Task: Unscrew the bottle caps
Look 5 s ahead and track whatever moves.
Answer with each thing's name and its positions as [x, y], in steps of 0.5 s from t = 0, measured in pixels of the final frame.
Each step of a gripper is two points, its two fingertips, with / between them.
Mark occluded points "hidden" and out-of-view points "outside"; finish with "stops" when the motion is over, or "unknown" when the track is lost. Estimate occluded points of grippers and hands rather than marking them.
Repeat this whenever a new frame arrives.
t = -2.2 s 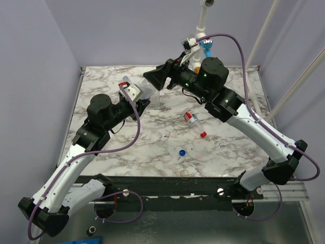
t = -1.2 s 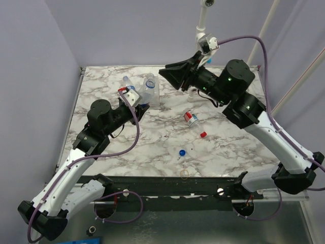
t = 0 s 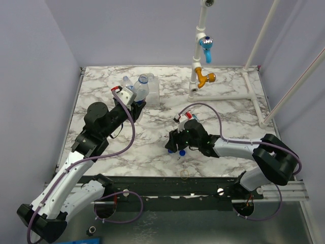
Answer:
clear Pepsi bottle with blue label: [140, 92] [141, 93] [147, 103] [152, 113] [153, 114] [152, 115] [148, 110] [146, 108] stops
blue bottle cap: [170, 150] [165, 157] stops
robot's left gripper: [141, 98]/[146, 102] [142, 99]/[147, 103] [152, 111]/[156, 115] [156, 118]/[159, 123] [147, 108]/[158, 126] [118, 97]/[138, 103] [113, 99]/[134, 102] [117, 99]/[137, 105] [119, 100]/[139, 106] [122, 98]/[142, 104] [129, 99]/[147, 109]
robot's right gripper: [165, 146]/[172, 141] [160, 125]/[172, 115] [155, 103]/[165, 87] [149, 105]/[155, 92] [150, 100]/[154, 93] [144, 104]/[149, 99] [141, 100]/[146, 95] [138, 102]/[149, 93] [138, 101]/[152, 91] [164, 115]/[180, 108] [193, 125]/[210, 126]

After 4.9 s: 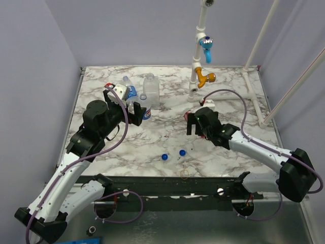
clear bottle with red label: [193, 123] [193, 123] [192, 123] [181, 108] [168, 100] [152, 96] [146, 104] [144, 107] [144, 108] [145, 104] [147, 99]
red bottle cap: [203, 134] [203, 134] [201, 136] [193, 124] [183, 117] [172, 113] [166, 120] [164, 122] [163, 121] hidden hidden
robot's left gripper: [127, 99]/[146, 108] [135, 103]/[151, 117] [138, 105]/[151, 121] [138, 102]/[150, 121] [146, 104]/[147, 124] [149, 102]/[148, 114] [149, 101]/[147, 111] [149, 102]/[146, 110] [147, 103]/[145, 108] [140, 87]/[145, 96] [145, 91]/[152, 99]
robot's right gripper: [188, 127]/[206, 126] [190, 125]/[206, 125] [189, 127]/[201, 127] [183, 120]/[192, 119] [172, 106]/[178, 102] [156, 107]/[162, 103] [149, 118]/[157, 112] [147, 119]/[156, 112] [145, 120]/[159, 109] [151, 92]/[168, 79] [142, 76]/[158, 66]

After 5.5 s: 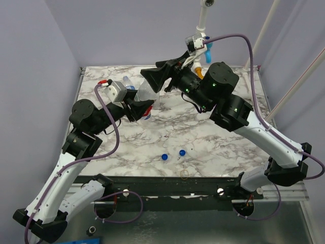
clear bottle with red label: [148, 95] [147, 94] [146, 91] [149, 92] [153, 95] [156, 97] [144, 85] [144, 85] [144, 85] [149, 91] [158, 104]
red bottle cap: hidden hidden hidden hidden hidden [162, 81] [149, 65] [147, 67] [147, 67] [151, 72] [163, 83]
robot's left gripper: [146, 92]/[153, 99] [145, 91]/[152, 99] [143, 87]/[151, 94] [145, 86]/[153, 92] [157, 93]/[161, 101] [156, 94]/[161, 102] [142, 81]/[150, 87] [141, 80]/[149, 86] [140, 80]/[149, 86] [150, 86]/[156, 94] [163, 105]/[165, 114]
robot's right gripper: [141, 70]/[155, 63] [141, 69]/[155, 64] [142, 67]/[147, 65] [143, 67]/[147, 64] [151, 76]/[150, 70] [149, 68]/[153, 53] [141, 66]/[154, 58] [141, 59]/[150, 55] [141, 60]/[145, 58] [143, 67]/[146, 63] [159, 89]/[156, 83]

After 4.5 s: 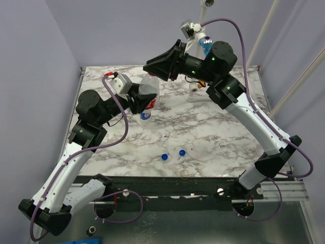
clear bottle with red label: [149, 91] [158, 104] [154, 97] [149, 90] [149, 92] [155, 103] [156, 105] [149, 92] [146, 87] [147, 89] [151, 98]
red bottle cap: [151, 72] [163, 83] [160, 78] hidden hidden [158, 87] [158, 86] [152, 76] [149, 68] [149, 69] [154, 80]
robot's left gripper: [150, 87]/[156, 94] [163, 105]/[165, 114] [157, 94]/[162, 102] [148, 83]/[155, 90] [147, 84]/[154, 91] [159, 99]/[163, 107] [162, 105]/[164, 114] [150, 87]/[156, 94] [144, 82]/[152, 89] [144, 82]/[151, 88] [149, 88]/[156, 94]
robot's right gripper: [144, 67]/[146, 63] [159, 89]/[156, 83] [154, 62]/[163, 49] [141, 67]/[153, 61] [144, 67]/[149, 64] [144, 86]/[145, 79] [144, 91]/[148, 71] [146, 68]/[160, 54] [140, 68]/[149, 62] [140, 68]/[147, 64] [143, 74]/[148, 70]

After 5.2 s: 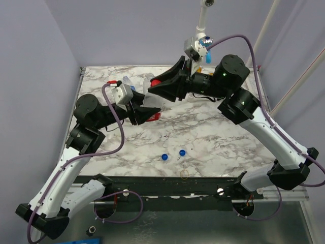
clear bottle with red label: [153, 102] [156, 112] [152, 106] [147, 101] [148, 102] [149, 103] [152, 108] [155, 114] [157, 114] [161, 114] [173, 127]
red bottle cap: [156, 84] [166, 97] [173, 99] hidden hidden hidden [189, 148] stops
robot's left gripper: [156, 99]/[161, 107] [162, 113]/[164, 122] [150, 98]/[156, 106] [147, 96]/[153, 104] [148, 98]/[154, 106] [149, 99]/[155, 107] [154, 106]/[158, 114] [158, 112]/[161, 120] [157, 111]/[162, 122] [151, 102]/[161, 121] [134, 99]/[150, 111]
robot's right gripper: [148, 89]/[149, 82] [158, 98]/[157, 90] [170, 116]/[173, 112] [180, 141]/[185, 139] [186, 145]/[192, 144] [183, 136]/[194, 135] [171, 104]/[182, 89] [156, 109]/[161, 91] [153, 105]/[154, 97] [157, 103]/[161, 97] [168, 107]/[175, 103]

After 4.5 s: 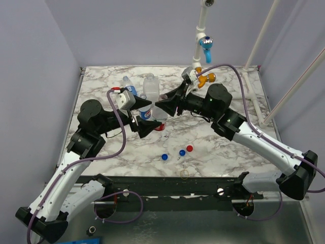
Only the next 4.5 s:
clear bottle with red label: [160, 113] [172, 126] [180, 131] [186, 134] stops
blue bottle cap: [182, 152] [182, 152] [180, 154] [177, 157] stops
red bottle cap: [189, 148] [189, 148] [190, 160] [190, 174] stops
robot's left gripper: [152, 103]/[162, 122] [134, 98]/[151, 110] [132, 101]/[149, 113] [119, 101]/[137, 108] [110, 118]/[127, 120] [104, 119]/[121, 119] [102, 116]/[118, 114] [103, 119]/[119, 117] [104, 112]/[119, 111] [105, 113]/[121, 112]
robot's right gripper: [156, 102]/[160, 96] [168, 108]/[175, 104] [169, 108]/[176, 104] [174, 115]/[186, 109] [201, 107]/[218, 110] [233, 103]/[249, 113] [237, 110]/[253, 118] [233, 110]/[249, 115] stops

